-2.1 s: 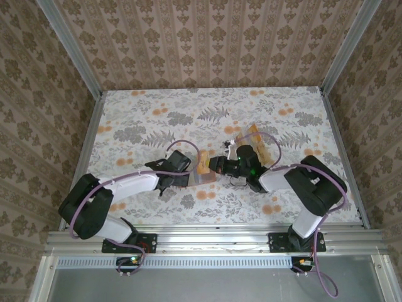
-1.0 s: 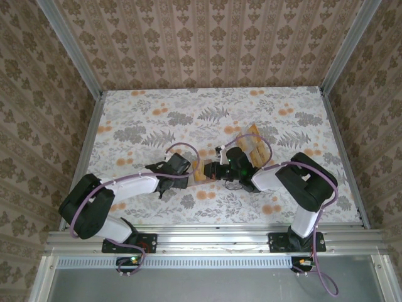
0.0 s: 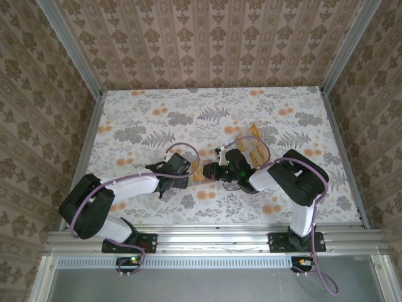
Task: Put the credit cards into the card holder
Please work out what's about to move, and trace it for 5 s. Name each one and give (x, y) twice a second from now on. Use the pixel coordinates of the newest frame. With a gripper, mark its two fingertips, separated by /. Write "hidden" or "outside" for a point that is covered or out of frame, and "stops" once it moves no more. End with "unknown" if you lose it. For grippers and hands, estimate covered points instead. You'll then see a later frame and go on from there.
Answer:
robot's right gripper: (201, 170)/(201, 170) (200, 170)/(200, 170) (202, 168)/(202, 168) (202, 169)/(202, 169) (201, 170)/(201, 170) (202, 172)/(202, 172) (202, 172)/(202, 172) (200, 173)/(200, 173) (199, 173)/(199, 173) (197, 173)/(197, 173) (193, 170)/(198, 172)

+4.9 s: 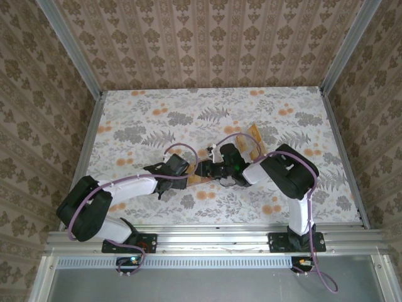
gold credit card: (194, 174) (195, 174) (199, 173) (200, 173) (198, 174) (195, 174) (192, 175) (190, 175) (187, 175) stops
pink folding card holder: (193, 174) (195, 174) (200, 173) (202, 173) (200, 173) (199, 174) (197, 174) (196, 174) stops
robot's left gripper: (158, 174)/(180, 178) (158, 174)/(180, 178) (154, 174)/(176, 175) (154, 178)/(176, 179) (155, 178)/(176, 179) (155, 177)/(177, 178) (155, 177)/(176, 178) (149, 178)/(171, 177) (150, 177)/(171, 176) (150, 176)/(172, 176) (146, 174)/(168, 173)
robot's right gripper: (193, 171)/(197, 172) (194, 169)/(203, 171) (198, 168)/(208, 169) (207, 163)/(208, 163) (207, 169)/(207, 169) (201, 171)/(201, 171) (199, 171)/(199, 171) (199, 169)/(199, 169) (196, 169)/(196, 169) (192, 170)/(192, 170) (201, 168)/(201, 168)

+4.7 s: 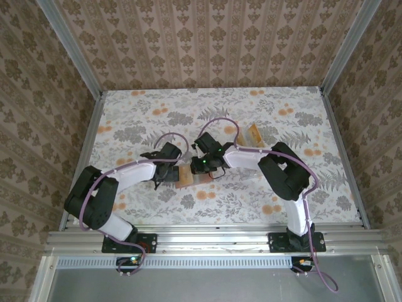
robot's left gripper: (149, 175)/(171, 175) (145, 173)/(167, 172) (145, 173)/(166, 172) (147, 174)/(168, 172) (148, 174)/(169, 172) (148, 174)/(169, 173) (145, 169)/(167, 166) (164, 169)/(183, 166) (168, 168)/(187, 165) (169, 169)/(188, 166) (172, 169)/(191, 166)
robot's right gripper: (193, 170)/(194, 170) (202, 168)/(202, 168) (192, 166)/(192, 166) (193, 173)/(193, 173) (193, 175)/(193, 175) (190, 174)/(190, 174) (194, 160)/(203, 159) (209, 168)/(222, 167) (212, 171)/(219, 171) (213, 172)/(215, 172) (213, 172)/(214, 172)

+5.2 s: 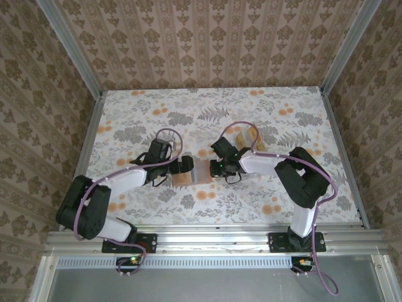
gold credit card: (183, 174) (188, 172) (195, 171) (198, 171) hidden hidden hidden hidden hidden hidden hidden
pink folding card holder: (192, 173) (197, 172) (201, 172) (202, 172) (202, 172) (202, 172) (202, 172) stops
robot's left gripper: (173, 166)/(191, 163) (184, 161)/(201, 158) (191, 162)/(209, 159) (195, 160)/(211, 158) (201, 164)/(218, 162) (202, 167)/(219, 166) (201, 168)/(219, 167) (198, 166)/(216, 167) (201, 175)/(218, 178) (201, 175)/(219, 179) (196, 172)/(214, 178)
robot's right gripper: (213, 172)/(214, 172) (213, 172)/(214, 172) (210, 172)/(215, 172) (214, 161)/(223, 163) (223, 145)/(232, 147) (226, 146)/(235, 148) (227, 145)/(236, 148) (224, 148)/(228, 150) (210, 149)/(214, 151) (206, 161)/(209, 162) (207, 165)/(209, 165)

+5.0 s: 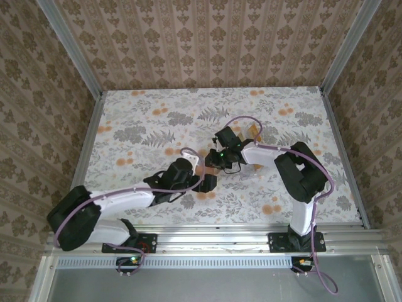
robot's left gripper: (196, 173)/(214, 178) (176, 172)/(197, 177) (178, 170)/(198, 177) (180, 169)/(201, 176) (182, 171)/(202, 178) stops
robot's right gripper: (207, 165)/(209, 165) (207, 165)/(209, 166) (207, 166)/(209, 166) (207, 166)/(209, 166) (206, 166)/(209, 166) (206, 166)/(209, 166) (206, 166)/(209, 166) (206, 165)/(208, 166) (207, 151)/(211, 152) (218, 160)/(226, 161) (219, 167)/(223, 167)

